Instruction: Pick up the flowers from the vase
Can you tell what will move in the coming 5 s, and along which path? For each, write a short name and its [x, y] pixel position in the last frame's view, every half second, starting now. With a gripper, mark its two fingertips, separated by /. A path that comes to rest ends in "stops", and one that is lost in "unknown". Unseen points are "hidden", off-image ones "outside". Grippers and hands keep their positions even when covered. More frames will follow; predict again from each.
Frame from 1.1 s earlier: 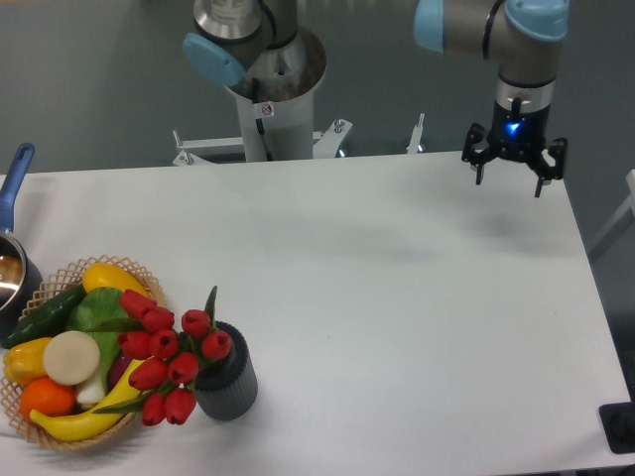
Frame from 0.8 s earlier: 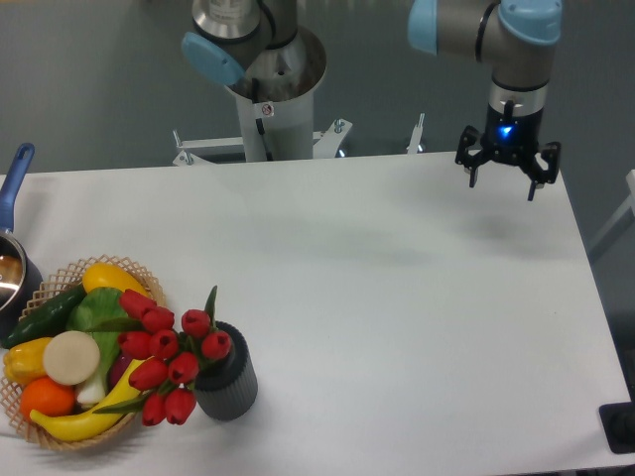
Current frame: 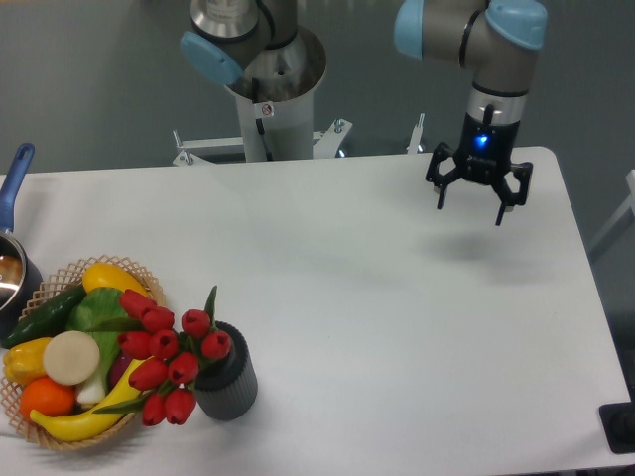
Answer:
red tulip bouquet: [172, 358] [172, 358] [172, 358] [172, 358] [172, 358] [172, 358] [172, 358] [169, 359] [162, 362] [174, 348] [209, 307]
gripper: [495, 221]/[442, 207] [460, 250]/[404, 230] [408, 283]/[355, 252] [345, 309]/[298, 269] [289, 321]/[248, 274] [254, 350]/[218, 298] [231, 367]/[199, 312] [199, 367]/[182, 335] [199, 371]/[188, 350] [204, 358]/[192, 337] [214, 330]/[200, 308]

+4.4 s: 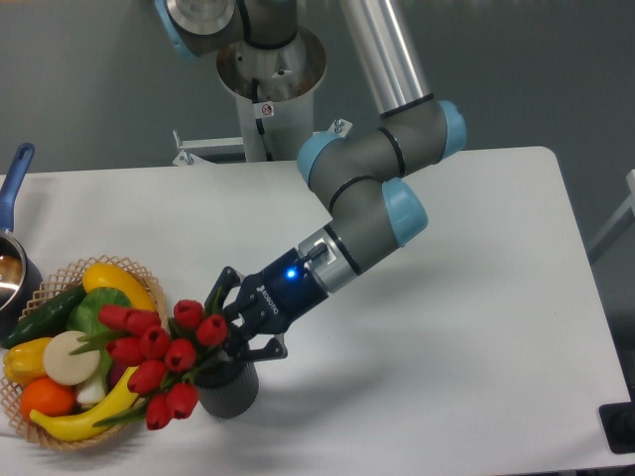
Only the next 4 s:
red tulip bouquet: [166, 357] [201, 316] [236, 275] [294, 237] [402, 229] [499, 263] [537, 296] [534, 289] [525, 277]
gripper: [204, 364]/[192, 344] [210, 339]/[197, 318] [246, 306]/[230, 282] [299, 263]/[280, 239] [390, 248]/[367, 227] [509, 279]/[482, 268] [548, 277]/[522, 272] [543, 261]/[519, 257] [538, 240]/[515, 238]

